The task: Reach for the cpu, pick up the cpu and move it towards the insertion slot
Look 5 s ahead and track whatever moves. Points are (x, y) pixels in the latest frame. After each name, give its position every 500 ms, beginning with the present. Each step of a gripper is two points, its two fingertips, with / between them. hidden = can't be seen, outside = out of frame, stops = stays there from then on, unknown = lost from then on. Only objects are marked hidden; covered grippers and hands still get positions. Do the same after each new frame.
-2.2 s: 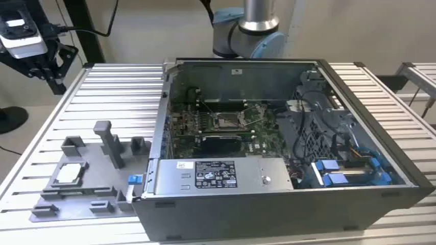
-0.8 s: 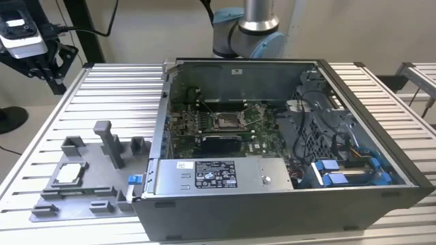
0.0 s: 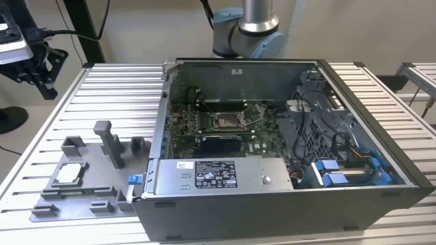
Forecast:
black two-finger gripper: (48, 98)/(53, 97) (41, 107)/(47, 106) (36, 113)/(42, 113) (33, 115)/(42, 114) (30, 115)/(45, 114) (24, 113)/(50, 113) (22, 114)/(53, 114) (22, 116)/(54, 116) (23, 119)/(55, 119) (23, 121)/(56, 121) (25, 125)/(59, 125)

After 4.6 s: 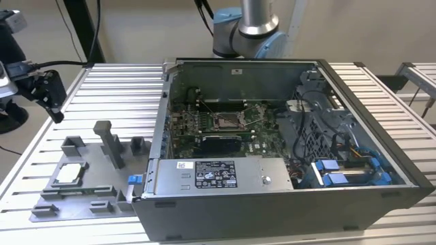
black two-finger gripper: (23, 121)/(57, 121) (26, 126)/(60, 126) (29, 131)/(63, 130) (32, 136)/(66, 134) (34, 139)/(68, 137) (36, 142)/(69, 140) (38, 145)/(71, 142) (40, 148)/(72, 145) (42, 151)/(74, 148) (43, 154)/(75, 152) (44, 157)/(76, 155)

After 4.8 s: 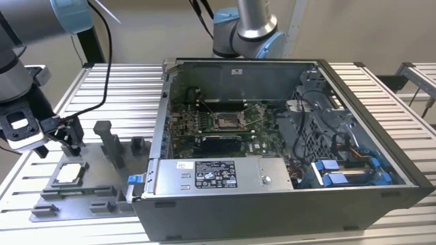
black two-finger gripper: (44, 157)/(76, 154) (45, 159)/(77, 156) (47, 161)/(78, 159) (49, 164)/(79, 161) (51, 166)/(81, 164) (53, 169)/(82, 167) (54, 172)/(82, 170) (54, 174)/(82, 172) stops

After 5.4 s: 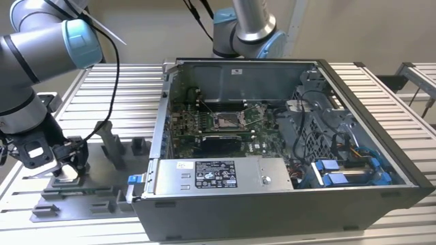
square silver CPU chip: (68, 172) (63, 165) (58, 159) (52, 152) (47, 145) (41, 139) (35, 131) (28, 122) (21, 114) (13, 105) (6, 96)
black two-finger gripper: (57, 174)/(80, 172) (51, 168)/(76, 166) (46, 161)/(71, 159) (40, 154)/(66, 153) (34, 148)/(61, 146) (29, 141)/(56, 139) (23, 133)/(50, 132) (17, 124)/(44, 123) (11, 115)/(38, 114) (6, 106)/(31, 105) (0, 97)/(25, 96)

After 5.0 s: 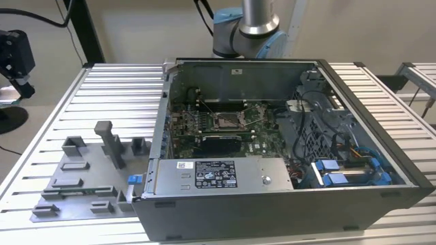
square silver CPU chip: (6, 96) (7, 96) (11, 96) (20, 95) (32, 95) (44, 95) (56, 95) (69, 94) (80, 94) (91, 93) (102, 93)
black two-finger gripper: (0, 97)/(25, 96) (0, 97)/(26, 96) (1, 97)/(30, 96) (6, 97)/(39, 96) (18, 97)/(50, 95) (30, 96)/(62, 95) (43, 96)/(74, 95) (56, 95)/(86, 95) (67, 95)/(97, 94) (78, 95)/(108, 94) (88, 95)/(118, 94)

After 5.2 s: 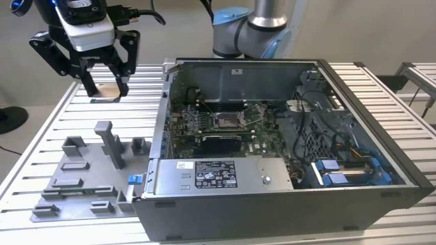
square silver CPU chip: (106, 93) (115, 93) (124, 93) (134, 93) (148, 91) (162, 91) (176, 91) (190, 90) (203, 90) (217, 90) (230, 89)
black two-finger gripper: (93, 95)/(123, 94) (100, 95)/(130, 94) (109, 94)/(139, 94) (120, 94)/(150, 94) (134, 94)/(163, 94) (147, 94)/(177, 93) (161, 93)/(191, 93) (175, 93)/(205, 93) (188, 93)/(218, 93) (202, 92)/(231, 92) (215, 92)/(245, 92)

